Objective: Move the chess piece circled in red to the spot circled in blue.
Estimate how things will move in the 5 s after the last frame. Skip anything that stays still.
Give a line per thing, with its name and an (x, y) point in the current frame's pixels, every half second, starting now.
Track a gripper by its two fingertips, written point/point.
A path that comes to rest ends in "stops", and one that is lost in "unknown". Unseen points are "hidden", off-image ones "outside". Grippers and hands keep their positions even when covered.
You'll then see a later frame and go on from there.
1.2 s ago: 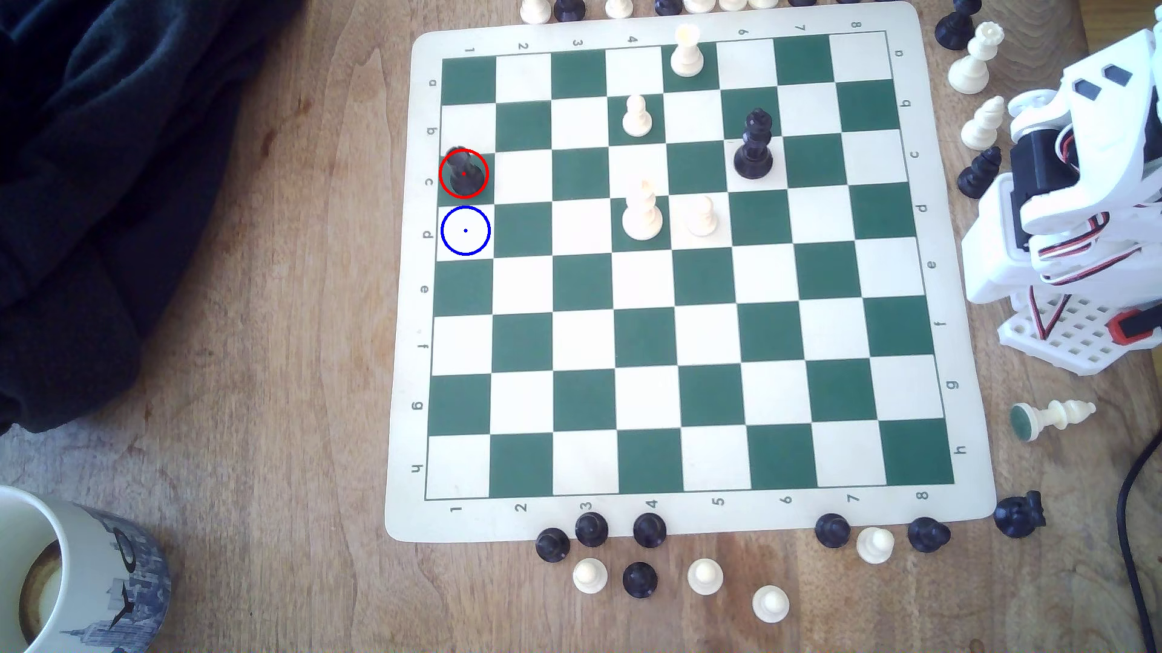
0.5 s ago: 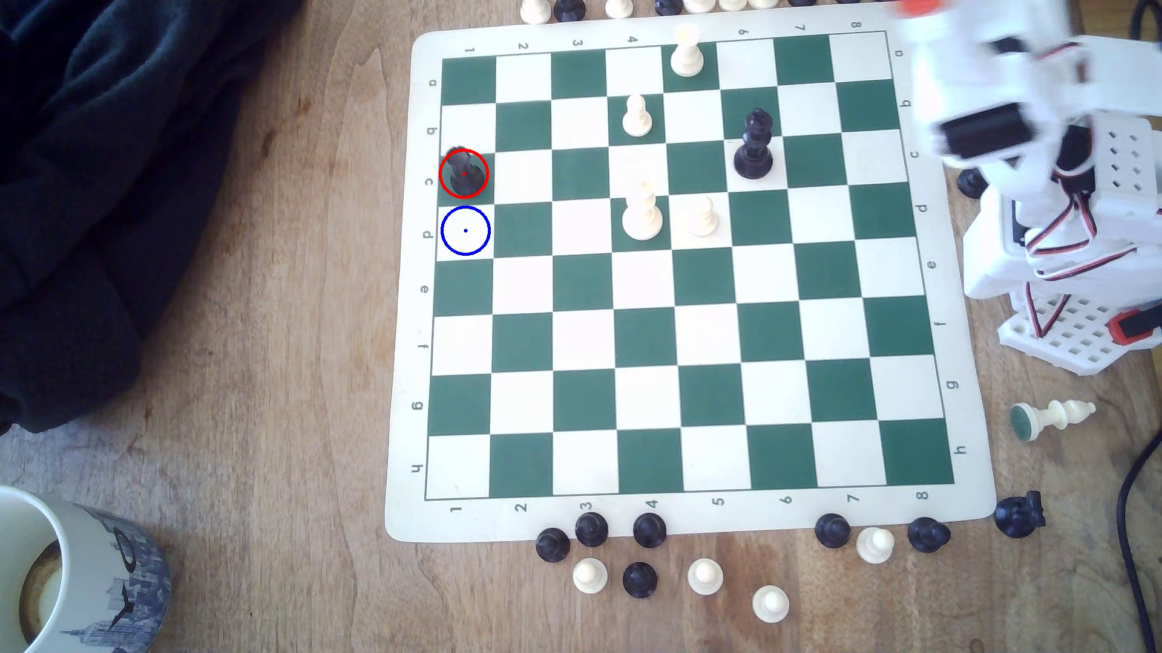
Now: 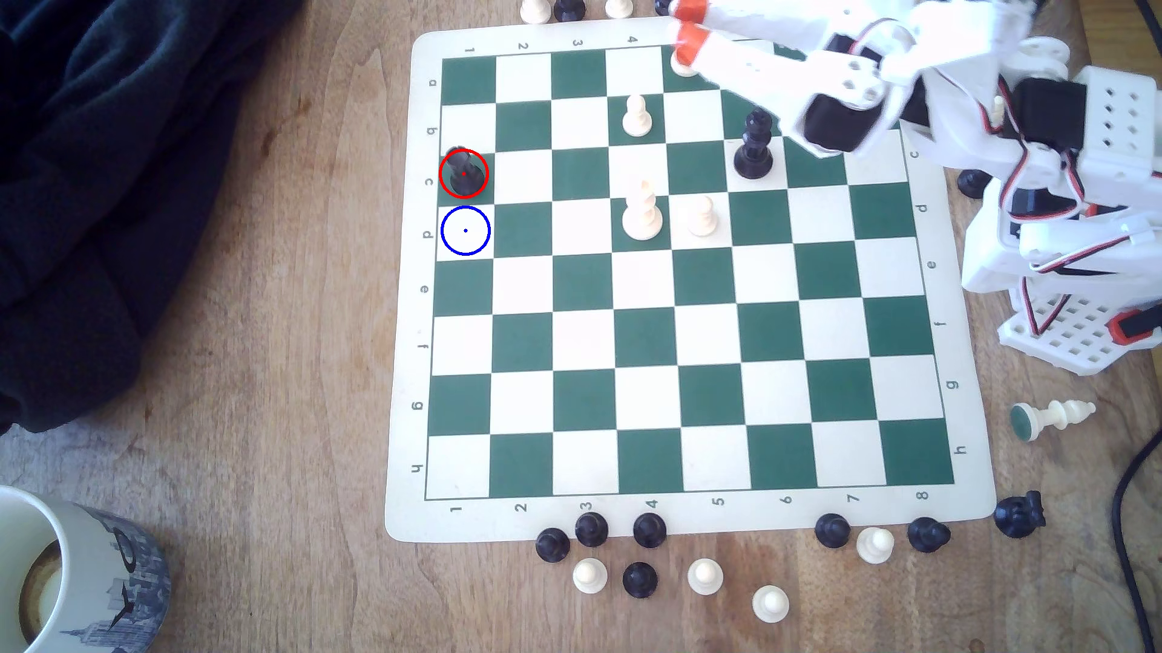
black chess piece: (465, 172) (465, 172) (465, 172) (465, 172) (465, 172) (465, 172) (465, 172) (465, 172) (458, 155) (453, 196) (451, 207)
gripper: (657, 27)/(655, 33) (558, 133)/(560, 135) (485, 134)/(505, 144) (467, 158)/(496, 172) (477, 165)/(509, 180) (451, 162)/(482, 178) (447, 170)/(475, 184) (447, 170)/(462, 177) (440, 162)/(454, 169) (437, 199)/(451, 205) (428, 214)/(442, 220)

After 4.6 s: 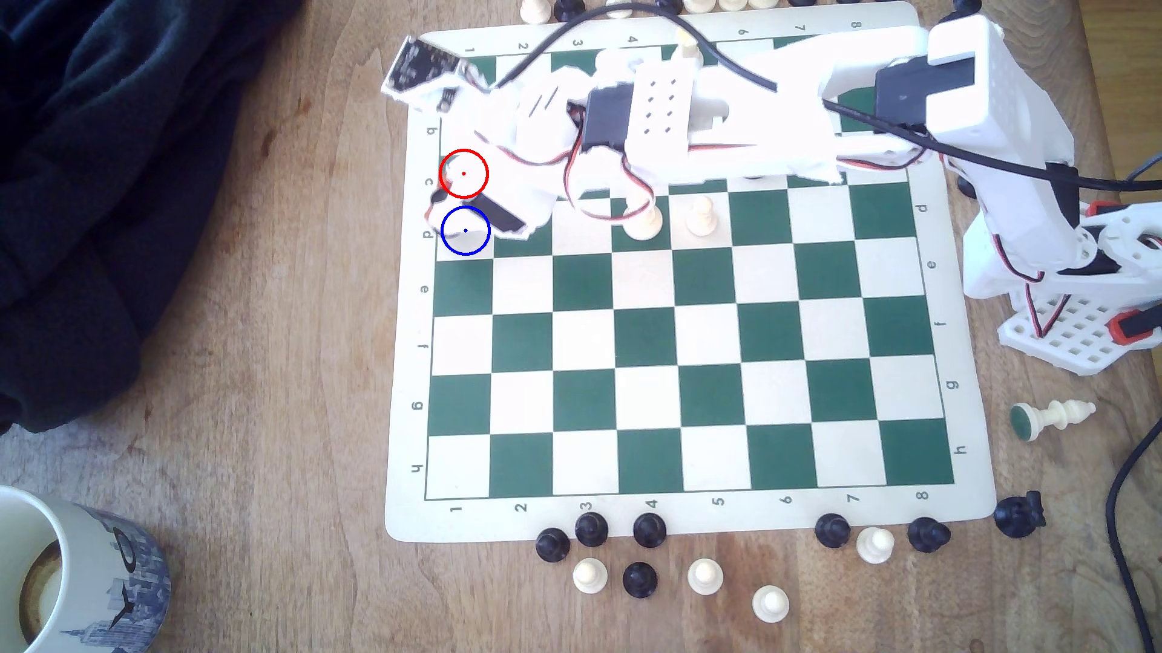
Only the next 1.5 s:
black chess piece: (452, 207) (450, 207) (468, 225) (468, 225)
gripper: (430, 214)/(444, 220) (428, 213)/(442, 218) (451, 224)/(465, 230) (454, 228)/(474, 235)

